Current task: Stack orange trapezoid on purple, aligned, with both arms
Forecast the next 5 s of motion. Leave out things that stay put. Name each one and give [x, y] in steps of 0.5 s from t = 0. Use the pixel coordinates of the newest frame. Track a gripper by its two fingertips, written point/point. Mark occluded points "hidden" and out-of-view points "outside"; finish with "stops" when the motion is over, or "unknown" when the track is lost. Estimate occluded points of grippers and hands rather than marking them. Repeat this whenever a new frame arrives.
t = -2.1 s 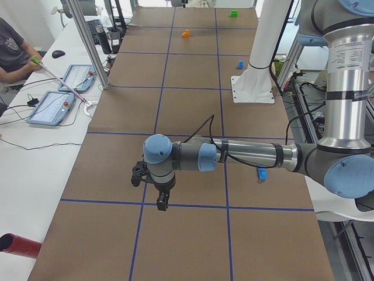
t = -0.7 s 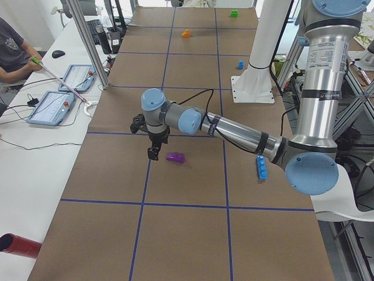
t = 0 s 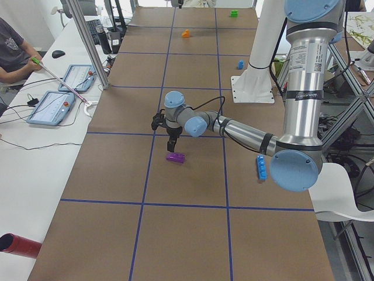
purple trapezoid block: [175, 157] [175, 157] [175, 157] [175, 157] [175, 155] [172, 138] [169, 113] [167, 86] [168, 83] [169, 85] [171, 85]
robot's left gripper: [172, 151]/[177, 138] [176, 156]/[181, 144] [176, 161]/[182, 148] [178, 162]/[181, 153] [179, 161]/[183, 153] [178, 145]/[180, 140] [171, 110]/[174, 106] [169, 87]/[172, 84] [170, 86]/[173, 84] [171, 89]/[174, 86] [174, 88]/[177, 85]

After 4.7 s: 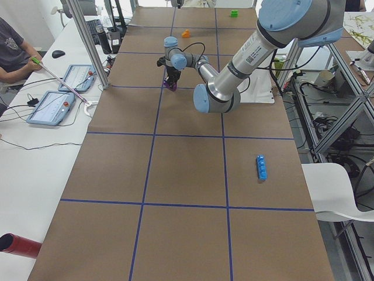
robot's left gripper: [172, 89]/[175, 86] [175, 88]/[178, 85] [170, 85]/[178, 79] [159, 72]/[167, 65] [156, 68]/[165, 61] [156, 70]/[165, 62] [157, 72]/[165, 65] [157, 72]/[165, 65] [157, 72]/[166, 65] [155, 75]/[164, 67] [142, 88]/[154, 82]
robot's right gripper: [180, 9]/[181, 5] [180, 9]/[181, 5] [179, 9]/[180, 6] [181, 18]/[181, 13] [185, 29]/[185, 24] [186, 35]/[186, 29] [186, 36]/[186, 31] [187, 37]/[187, 32] [187, 37]/[187, 34] [182, 33]/[182, 31] [166, 35]/[167, 33]

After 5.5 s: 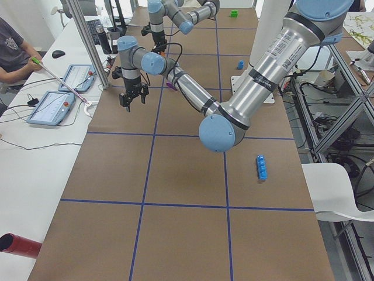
orange trapezoid block: [161, 54] [171, 70] [173, 74] [174, 76] [175, 77] [175, 77] [175, 78] [175, 79] stops
robot's left gripper: [129, 111]/[143, 103] [131, 129]/[144, 119] [134, 133]/[147, 122] stops
robot's right gripper: [160, 59]/[163, 56] [169, 74]/[172, 71] [172, 79]/[175, 76] [173, 80]/[177, 78] [173, 81]/[177, 79] [173, 81]/[177, 79] [173, 81]/[177, 79] [173, 82]/[177, 80] [174, 84]/[177, 81] [174, 84]/[178, 82] [168, 82]/[178, 77]

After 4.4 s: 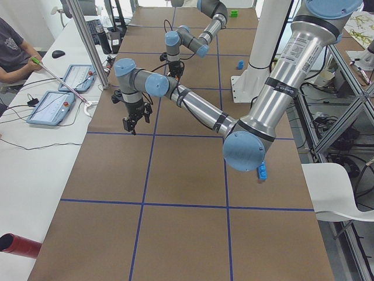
robot's left gripper: [135, 134]/[148, 123] [135, 134]/[147, 123] [134, 135]/[147, 125] [130, 154]/[143, 141] [143, 185]/[152, 167] [155, 202]/[163, 182] [157, 204]/[164, 184] stops
robot's right gripper: [174, 84]/[178, 82] [169, 83]/[178, 78] [166, 66]/[176, 61] [169, 37]/[174, 30] [177, 14]/[178, 9] [183, 11]/[185, 6] [185, 7]/[186, 2] stops

